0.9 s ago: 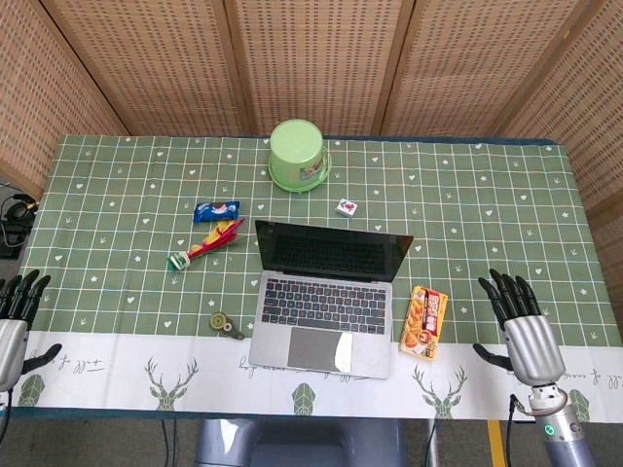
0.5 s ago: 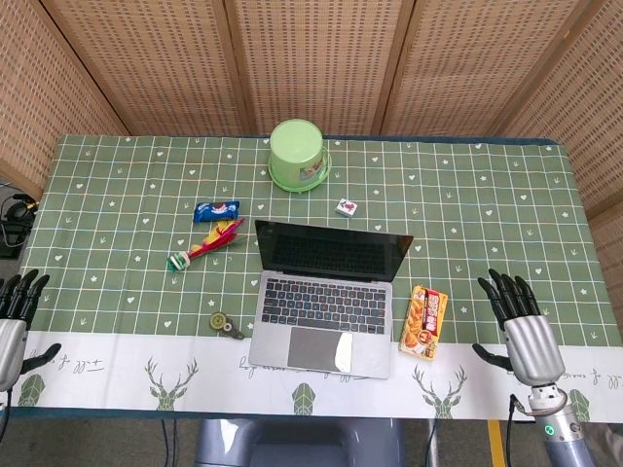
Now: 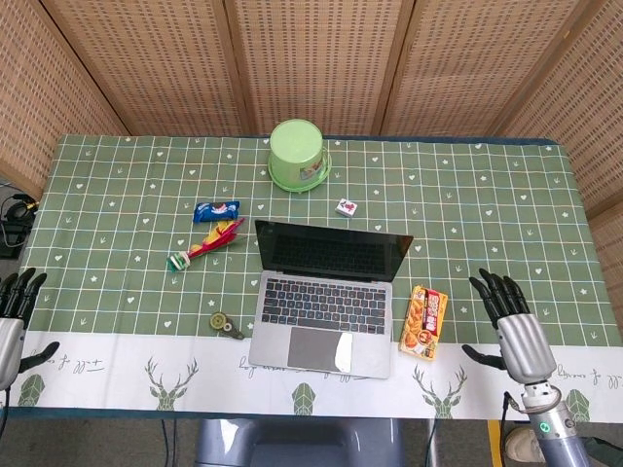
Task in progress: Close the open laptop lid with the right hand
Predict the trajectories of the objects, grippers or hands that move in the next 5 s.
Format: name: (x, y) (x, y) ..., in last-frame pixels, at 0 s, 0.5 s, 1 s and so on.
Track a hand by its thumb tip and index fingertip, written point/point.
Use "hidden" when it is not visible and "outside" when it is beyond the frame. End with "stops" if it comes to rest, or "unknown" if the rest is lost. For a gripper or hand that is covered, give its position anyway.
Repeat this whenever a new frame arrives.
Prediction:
gray laptop: (328, 296) (328, 296) (328, 296) (328, 296) (325, 298) (320, 309) (317, 324) stops
left robot hand: (57, 343)/(46, 274) (53, 341)/(37, 272) (50, 340)/(32, 270) (51, 340)/(35, 270) (55, 341)/(40, 271) stops
right robot hand: (463, 346)/(470, 278) (427, 316)/(445, 245) (410, 281)/(434, 216) (392, 277)/(412, 216) (377, 281)/(384, 231) (373, 286)/(373, 252) (373, 303)/(369, 272) (367, 325)/(359, 297) (355, 353)/(346, 329) (347, 368)/(338, 346) (352, 371)/(343, 342)

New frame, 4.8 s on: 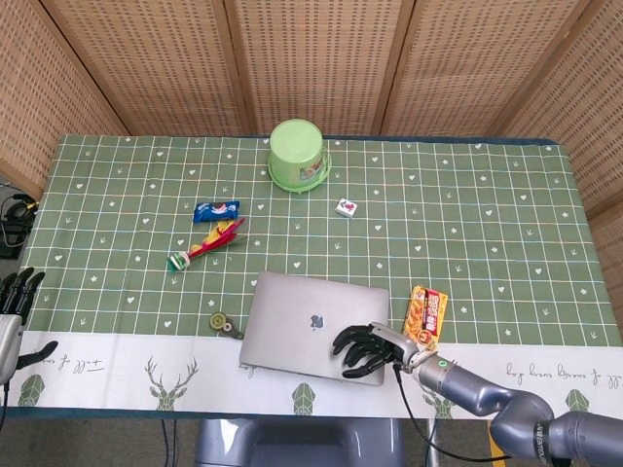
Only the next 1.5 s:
right robot hand: (344, 375)/(334, 353) (365, 366)/(358, 325) (386, 357)/(382, 296) (403, 349)/(401, 273)

